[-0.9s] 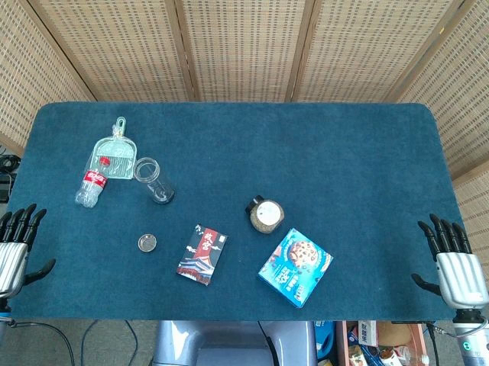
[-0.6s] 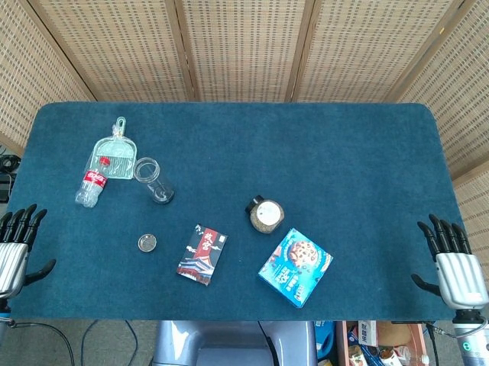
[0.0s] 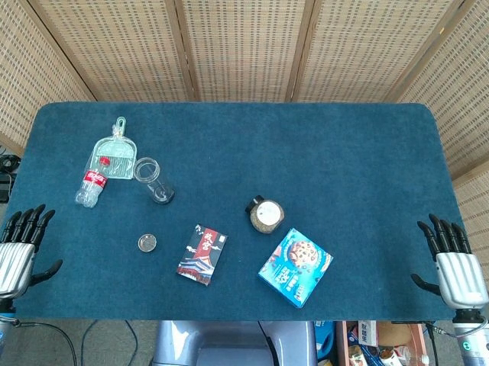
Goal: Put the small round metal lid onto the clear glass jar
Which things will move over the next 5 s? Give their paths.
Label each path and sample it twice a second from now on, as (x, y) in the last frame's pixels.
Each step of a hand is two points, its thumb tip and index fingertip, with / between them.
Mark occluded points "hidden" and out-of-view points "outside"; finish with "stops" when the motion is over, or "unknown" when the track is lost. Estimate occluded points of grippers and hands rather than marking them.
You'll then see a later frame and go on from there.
small round metal lid: (147, 243) (147, 243) (147, 243) (147, 243) (147, 243) (147, 243) (147, 243) (147, 243) (148, 243) (147, 238) (142, 224)
left robot hand: (61, 261)/(54, 210) (92, 262)/(97, 237) (114, 245)/(120, 230) (126, 243)/(132, 230) (137, 245)/(141, 233) (144, 244)/(148, 233) (146, 245)/(150, 236) (148, 245)/(151, 238) (147, 244)/(149, 237) (145, 239)/(147, 232) (140, 225)/(141, 219)

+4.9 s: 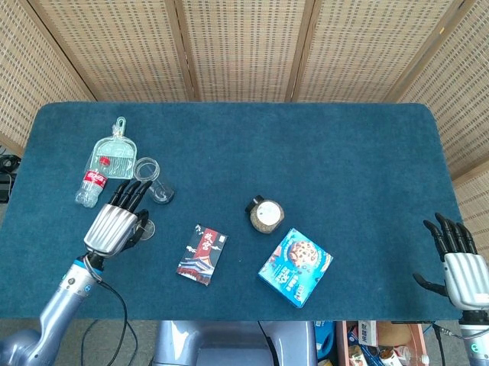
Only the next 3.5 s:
small round metal lid: (144, 230) (133, 204) (133, 183) (136, 169) (140, 168) (142, 168) (145, 170) (147, 171)
left robot hand: (142, 230)/(143, 224) (131, 204)/(132, 197) (131, 182)/(132, 177) (134, 169)/(135, 163) (138, 167)/(139, 162) (140, 166)/(141, 161) (141, 166)/(143, 160) (142, 165)/(146, 151)

